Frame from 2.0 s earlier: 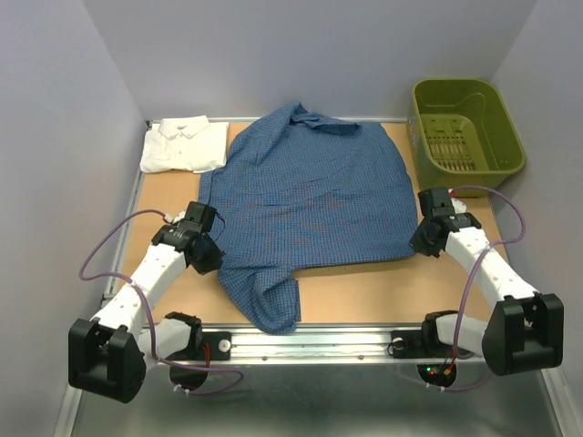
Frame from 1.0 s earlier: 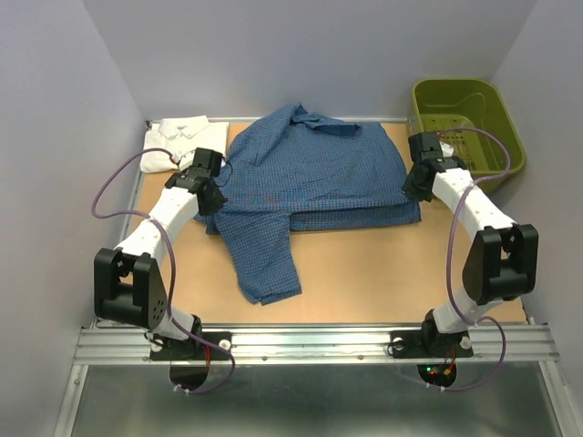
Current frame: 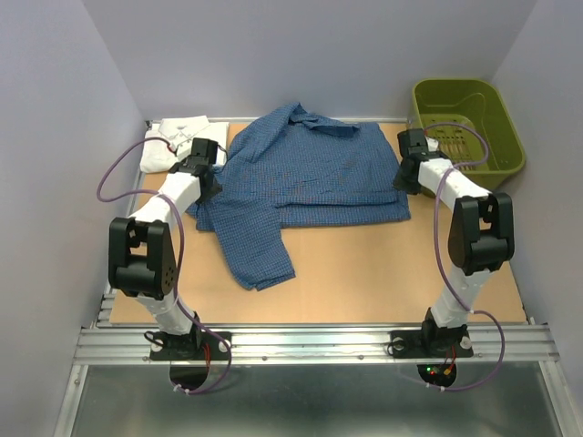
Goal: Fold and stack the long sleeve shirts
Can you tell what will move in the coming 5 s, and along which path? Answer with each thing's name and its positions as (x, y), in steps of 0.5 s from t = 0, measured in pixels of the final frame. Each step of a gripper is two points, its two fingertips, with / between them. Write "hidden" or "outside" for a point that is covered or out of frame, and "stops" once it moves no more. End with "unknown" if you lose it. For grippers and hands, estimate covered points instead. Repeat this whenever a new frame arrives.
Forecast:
blue checked long sleeve shirt: (297, 185) (297, 185) (297, 185) (298, 189) (302, 207) (302, 207) (302, 206) stops
robot's left gripper: (202, 198)/(211, 193) (186, 187)/(209, 174) (187, 206)/(205, 195) (186, 230)/(202, 219) (177, 244)/(194, 229) (170, 234)/(191, 218) (171, 231)/(192, 216) stops
robot's right gripper: (403, 189)/(410, 191) (366, 186)/(384, 190) (347, 207)/(362, 209) (354, 224)/(369, 226) (365, 248)/(382, 250) (367, 241)/(384, 243) (363, 226)/(381, 228) (361, 211)/(378, 214) (331, 219)/(350, 214) (282, 297)/(290, 277) (285, 308)/(290, 291)

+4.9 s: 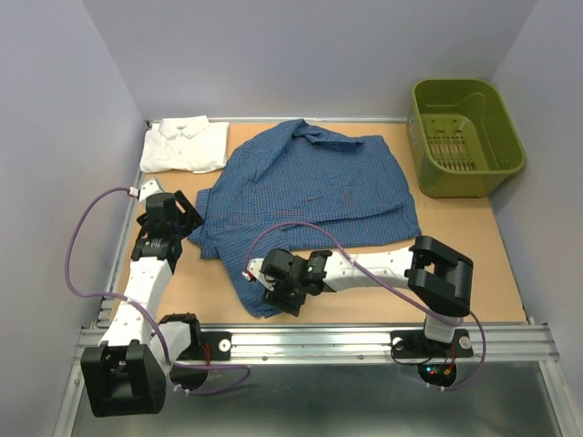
blue checked long sleeve shirt: (302, 203) (304, 198) (306, 193) stops
robot's left gripper: (172, 230)/(195, 215) (172, 228)/(194, 214) (172, 228)/(194, 213) (172, 228)/(194, 213) (174, 229)/(196, 215) (185, 237)/(205, 225) (188, 228)/(203, 218) (190, 235)/(201, 228) (191, 233)/(198, 228) (185, 236)/(202, 224) (212, 219)/(231, 208)
robot's right gripper: (285, 310)/(290, 292) (287, 288)/(287, 288) (268, 210)/(268, 210) (272, 170)/(272, 170) (280, 165)/(288, 159) (374, 178)/(391, 179) (398, 215)/(414, 221) (408, 226)/(417, 230) (423, 239)/(423, 239) (415, 229)/(431, 239) (376, 207)/(391, 213)

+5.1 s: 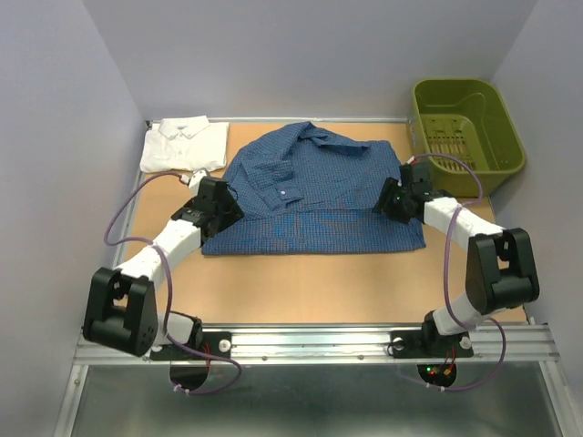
blue checked long sleeve shirt: (309, 196) (311, 199) (315, 210) stops
robot's left gripper: (221, 224)/(238, 213) (223, 245)/(238, 234) (214, 255)/(231, 241) (184, 226)/(212, 212) (180, 222)/(209, 208) stops
robot's right gripper: (375, 210)/(389, 216) (379, 221)/(393, 228) (382, 229)/(399, 237) (307, 205)/(326, 217) (293, 205)/(305, 219) (289, 200)/(298, 213) (291, 201)/(292, 203) (285, 186)/(285, 186) (284, 172)/(284, 172) (321, 202)/(321, 202) (355, 213)/(355, 213)

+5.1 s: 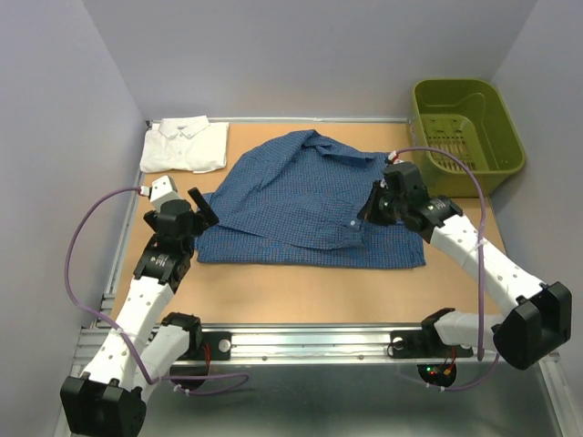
blue checked long sleeve shirt: (312, 208) (312, 208) (312, 208) (312, 208) (312, 208) (312, 208) (312, 208) (312, 208) (314, 215) (320, 234) (322, 239)
robot's left gripper: (179, 222)/(207, 208) (179, 222)/(207, 208) (179, 222)/(207, 208) (181, 224)/(209, 210) (210, 225)/(232, 216) (238, 226)/(242, 224) (220, 230)/(226, 225) (218, 227)/(239, 216) (218, 241)/(239, 232) (211, 262)/(231, 247) (228, 214)/(250, 204)
robot's right gripper: (358, 215)/(358, 215) (375, 220)/(375, 220) (381, 228)/(381, 228) (386, 234)/(390, 235) (367, 221)/(383, 225) (362, 221)/(374, 225) (377, 226)/(387, 231) (353, 228)/(372, 230) (353, 240)/(372, 241) (362, 272)/(384, 274) (346, 228)/(368, 229)

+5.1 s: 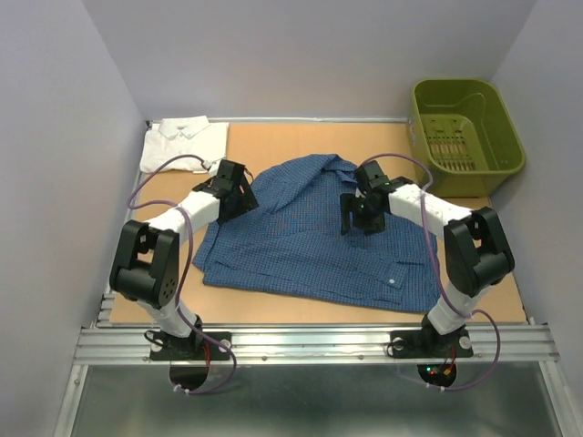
blue checked long sleeve shirt: (322, 239) (314, 249) (305, 260) (305, 260) (305, 260) (305, 260) (305, 259) stops
robot's left gripper: (231, 217)/(252, 207) (213, 237)/(229, 222) (191, 239)/(209, 221) (184, 225)/(207, 213) (190, 221)/(214, 212) (191, 220)/(216, 211) (191, 219)/(216, 210) (190, 218)/(215, 209) (190, 218)/(214, 209) (197, 220)/(221, 211) (225, 210)/(245, 203)
robot's right gripper: (342, 234)/(363, 234) (337, 252)/(358, 251) (334, 247)/(356, 244) (361, 187)/(380, 189) (361, 201)/(381, 204) (366, 209)/(381, 212) (373, 198)/(373, 198) (348, 116)/(348, 116) (302, 123)/(321, 110) (327, 163)/(353, 158) (343, 203)/(364, 204)

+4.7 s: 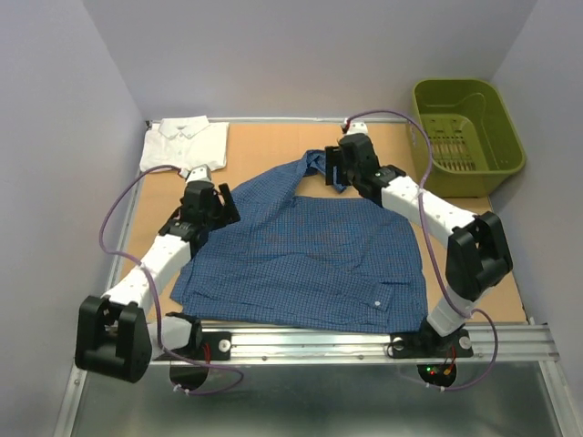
robot's left gripper: (211, 218)/(235, 210) (226, 224)/(244, 217) (212, 247)/(230, 237) (220, 201)/(244, 192) (256, 168)/(279, 163) (266, 168)/(284, 165) (272, 166)/(275, 166) (237, 137)/(237, 137) (283, 200)/(296, 199) (228, 205)/(247, 197) (218, 241)/(234, 231)
robot's right gripper: (331, 172)/(355, 170) (346, 218)/(366, 219) (348, 239)/(369, 242) (346, 233)/(373, 236) (346, 228)/(374, 230) (346, 230)/(374, 232) (345, 232)/(373, 234) (345, 232)/(373, 234) (351, 230)/(379, 231) (354, 223)/(377, 224) (370, 229)/(385, 233)

